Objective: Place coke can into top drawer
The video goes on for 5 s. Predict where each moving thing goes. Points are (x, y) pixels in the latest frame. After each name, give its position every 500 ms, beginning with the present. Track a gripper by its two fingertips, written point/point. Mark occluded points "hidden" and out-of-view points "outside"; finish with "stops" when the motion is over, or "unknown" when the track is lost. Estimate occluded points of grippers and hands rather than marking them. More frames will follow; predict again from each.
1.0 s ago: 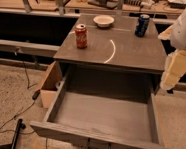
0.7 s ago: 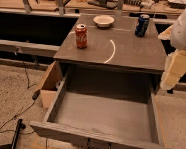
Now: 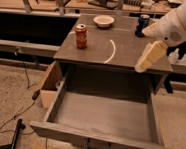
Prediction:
red coke can: (81, 36) (81, 36) (81, 36) (81, 36) (81, 36) (81, 36) (81, 36) (81, 36) (81, 36) (84, 37) (95, 38)
white gripper with yellow fingers: (139, 70)/(143, 31) (126, 58)/(134, 22) (124, 55)/(133, 20) (112, 55)/(124, 23) (98, 50)/(112, 24) (91, 46)/(105, 23) (85, 39)/(98, 22) (80, 37)/(91, 22) (74, 36)/(81, 27) (78, 36)/(83, 29) (90, 39)/(96, 30)

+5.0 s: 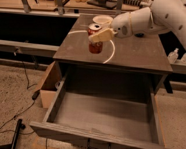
red coke can: (95, 38) (101, 54) (100, 67) (100, 76) (101, 86) (100, 95) (100, 101) (99, 104) stops
white gripper with yellow fingers: (90, 39)/(96, 30) (96, 56)/(102, 43) (96, 70)/(101, 55) (95, 81)/(100, 65) (96, 91)/(101, 75) (96, 99)/(100, 84) (95, 105)/(99, 91) (95, 110)/(98, 94) (94, 112)/(98, 94) (104, 116)/(110, 87) (118, 108)/(123, 84)

